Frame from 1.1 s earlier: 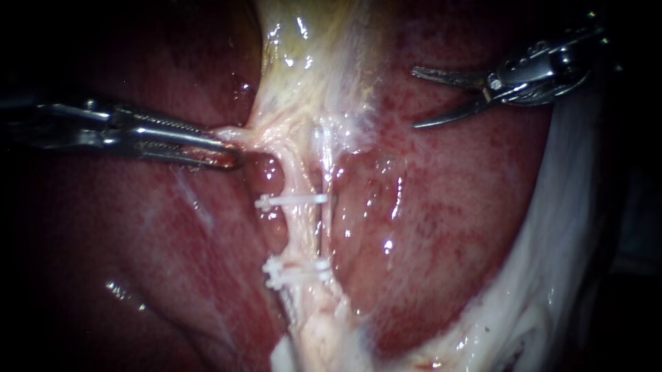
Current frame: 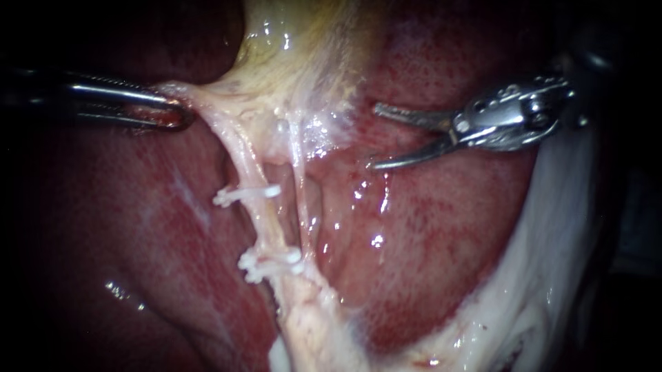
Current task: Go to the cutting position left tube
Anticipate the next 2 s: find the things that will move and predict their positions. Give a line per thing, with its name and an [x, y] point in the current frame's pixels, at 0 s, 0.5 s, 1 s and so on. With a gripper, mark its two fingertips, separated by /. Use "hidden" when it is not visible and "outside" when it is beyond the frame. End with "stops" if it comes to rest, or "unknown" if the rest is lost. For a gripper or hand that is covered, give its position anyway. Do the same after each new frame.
right gripper: [373, 107]/[373, 166] [308, 196]/[309, 253] [277, 211]/[279, 260] [246, 215]/[250, 262] [214, 219]/[220, 264]

